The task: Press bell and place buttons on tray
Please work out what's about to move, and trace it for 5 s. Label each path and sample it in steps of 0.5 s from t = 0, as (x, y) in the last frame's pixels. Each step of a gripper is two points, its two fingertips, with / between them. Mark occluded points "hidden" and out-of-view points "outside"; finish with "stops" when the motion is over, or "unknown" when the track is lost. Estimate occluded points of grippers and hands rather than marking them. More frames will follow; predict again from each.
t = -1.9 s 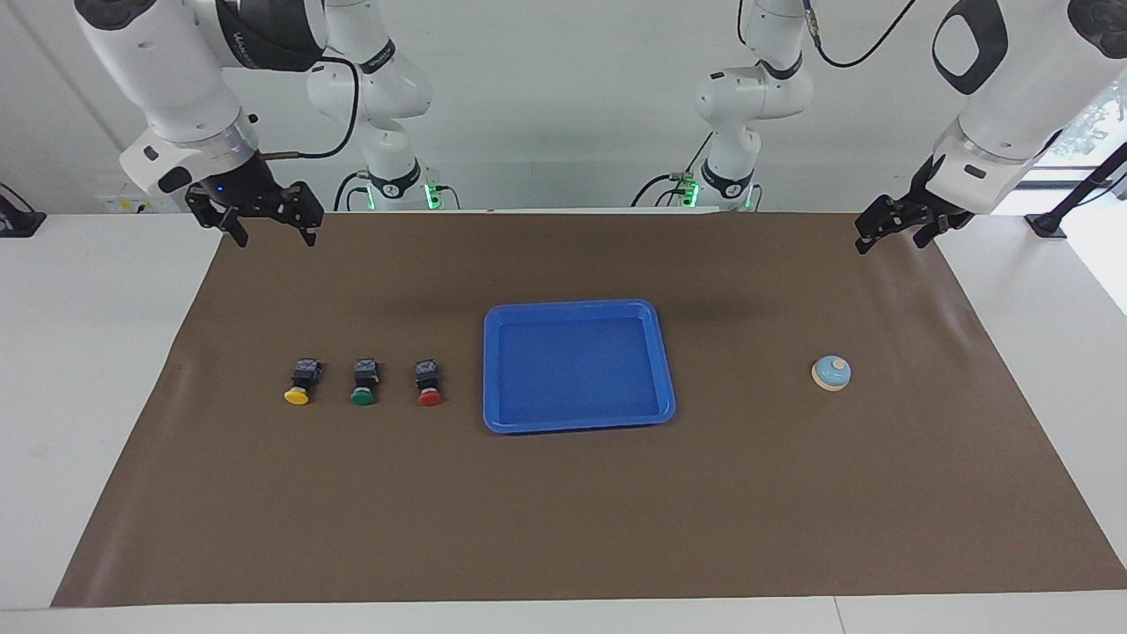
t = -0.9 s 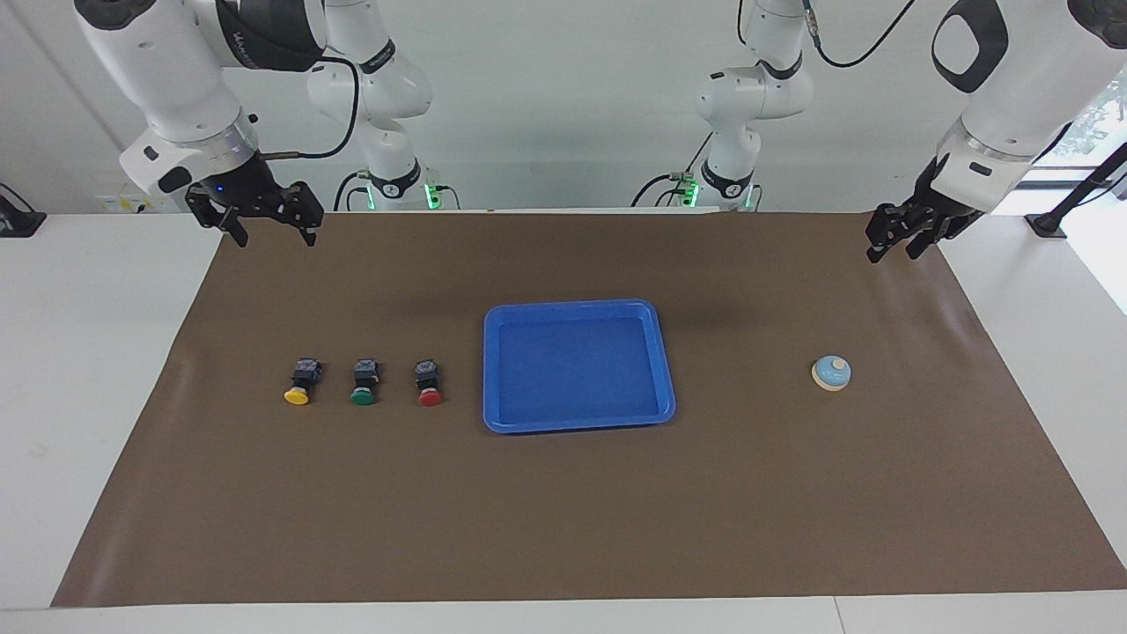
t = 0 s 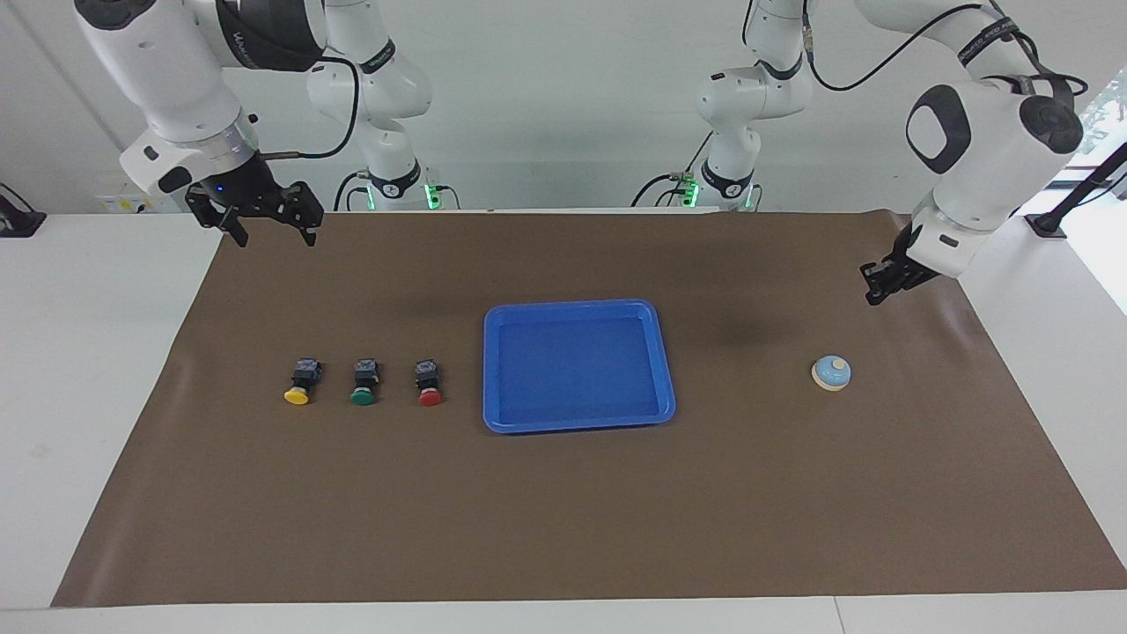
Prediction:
yellow push button: (303, 380) (303, 380) (303, 380) (303, 380) (303, 380) (303, 380) (303, 380) (303, 380) (303, 381) (301, 383) (348, 375)
robot's left gripper: (879, 297)/(879, 297) (859, 341)/(860, 341) (854, 358)/(854, 358) (848, 364)/(848, 364) (867, 344)/(868, 344) (870, 309)/(909, 302) (873, 265)/(922, 258) (870, 239)/(920, 232) stops
robot's right gripper: (244, 240)/(308, 240) (244, 240)/(308, 240) (244, 240)/(308, 240) (244, 240)/(308, 240) (244, 240)/(308, 240) (244, 251)/(307, 250) (264, 340)/(320, 340) (275, 373)/(326, 374) (282, 369)/(329, 370) (294, 370)/(315, 370) (334, 368)/(357, 366)

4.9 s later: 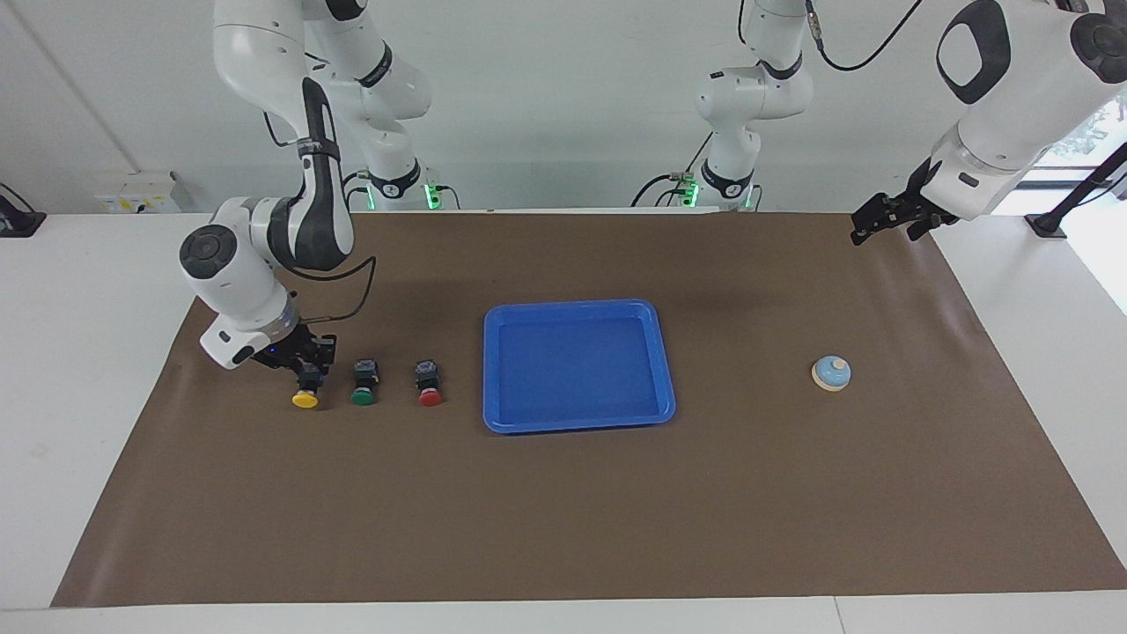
yellow push button: (308, 386) (460, 346) (521, 334) (519, 342) stops
green push button: (364, 382) (364, 382) (364, 382) (364, 382) (364, 382) (364, 382) (364, 382) (364, 382) (363, 383) (376, 381) (451, 358)
robot's right gripper: (309, 371)/(331, 369) (468, 339)/(490, 338) (510, 326)/(530, 326) (513, 334)/(532, 333) (509, 338)/(535, 338) (437, 348)/(487, 344) (371, 366)/(421, 362) (342, 371)/(392, 371) (344, 376)/(383, 377) (354, 379)/(375, 379) (446, 353)/(469, 351)

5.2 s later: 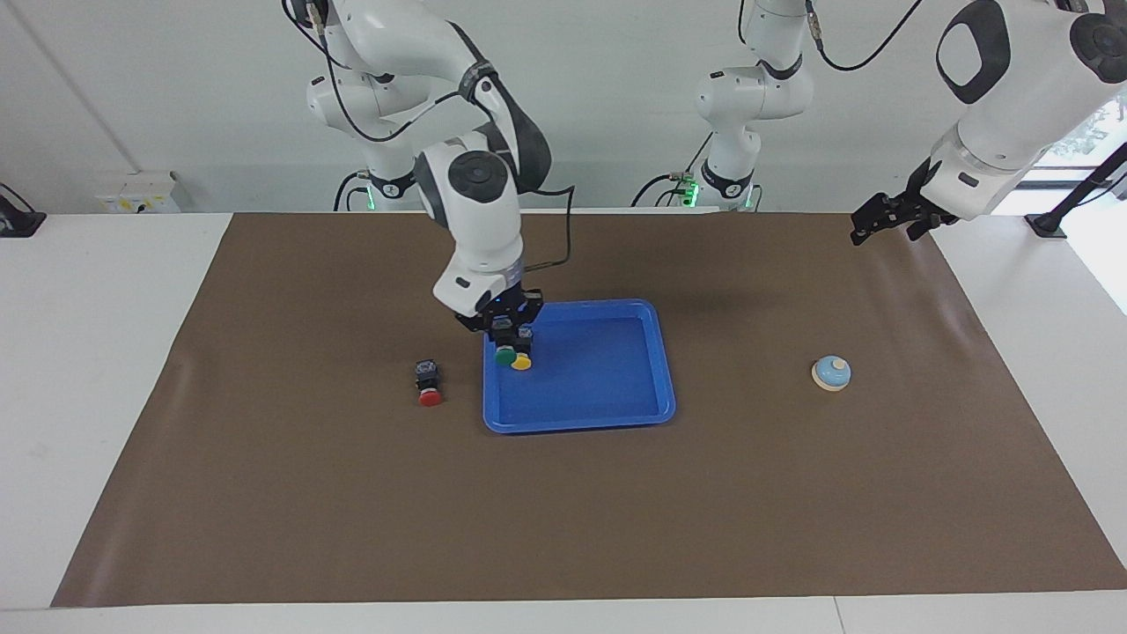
green push button: (504, 342) (547, 339) (565, 339) stops
red push button: (428, 382) (428, 382) (428, 382) (428, 382) (428, 382) (428, 382) (428, 382) (428, 382) (470, 370) (567, 343) (611, 338)
robot's right gripper: (506, 333)/(528, 329) (551, 332)/(571, 330) (553, 336)/(573, 334) (552, 339)/(573, 336) (514, 337)/(563, 333) (413, 369)/(463, 362) (396, 383)/(444, 377) (409, 383)/(436, 380) (437, 378)/(459, 374) (559, 336)/(581, 333) (598, 341)/(618, 339)

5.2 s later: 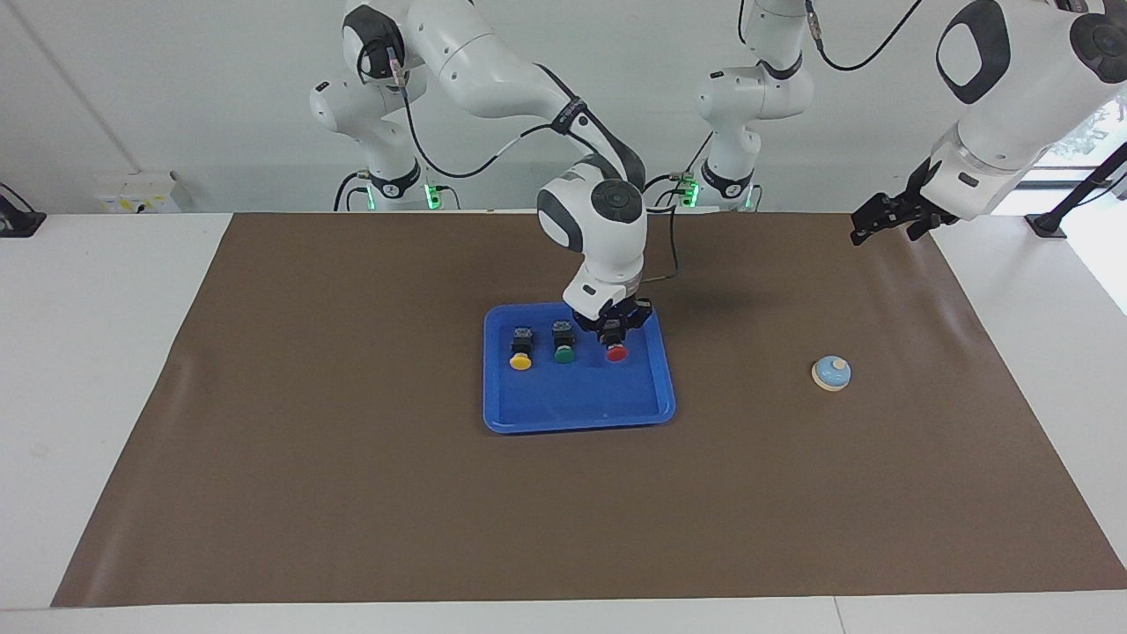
robot's right gripper: (600, 339)/(621, 338) (603, 342)/(623, 341) (591, 339)/(635, 338) (555, 321)/(607, 321) (405, 293)/(466, 284) (320, 261)/(386, 255) (295, 261)/(360, 258) (276, 260)/(340, 259) (274, 245)/(337, 245) stops

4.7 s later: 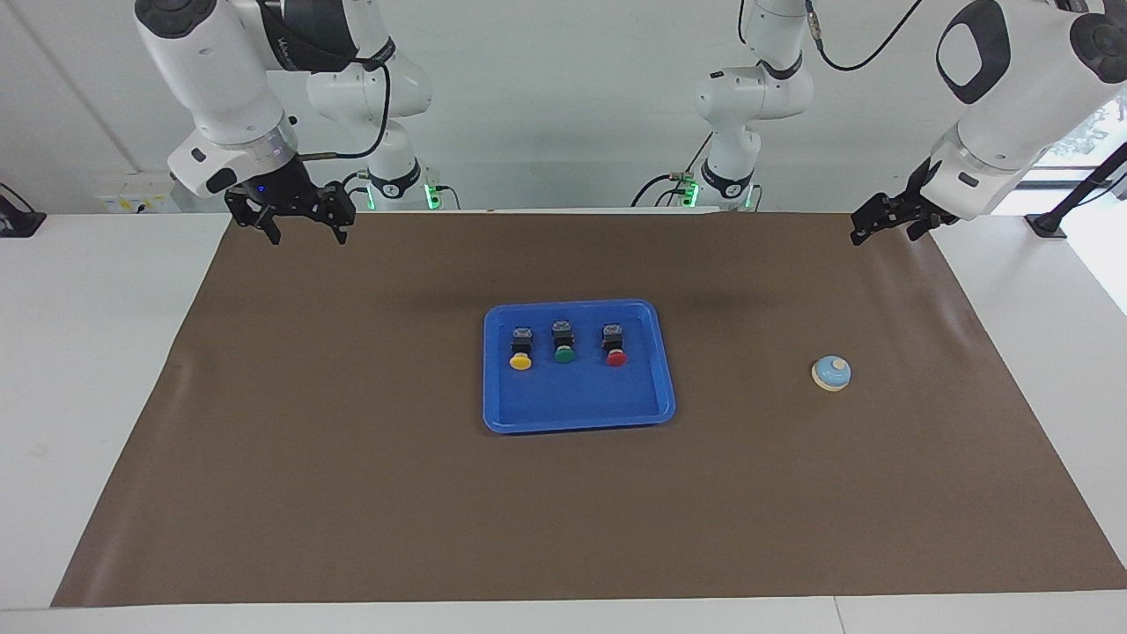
robot's left gripper: (863, 238)/(914, 232) (863, 238)/(914, 232) (863, 238)/(914, 232) (863, 238)/(914, 232) (863, 238)/(914, 232) (863, 238)/(914, 232) (863, 238)/(914, 232) (863, 238)/(914, 232) (883, 263)/(903, 259) (871, 309)/(872, 309) (855, 346)/(856, 346)

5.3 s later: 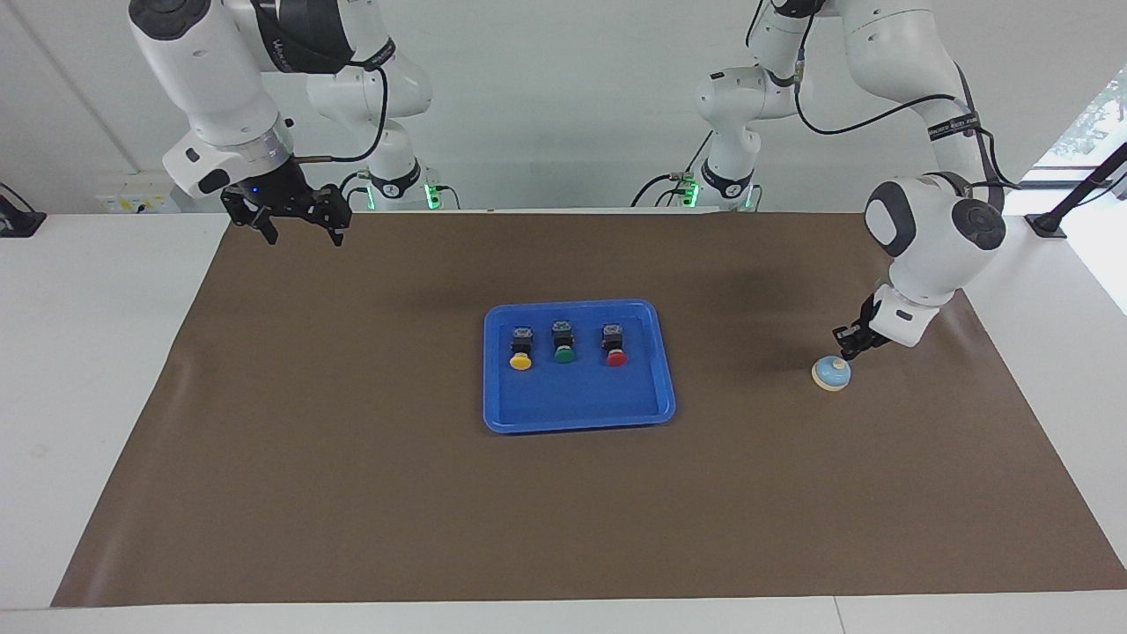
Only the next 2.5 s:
robot's left gripper: (853, 354)/(854, 353) (844, 364)/(844, 364) (873, 344)/(875, 344) (868, 286)/(909, 279) (863, 255)/(912, 247) (862, 254)/(911, 246)

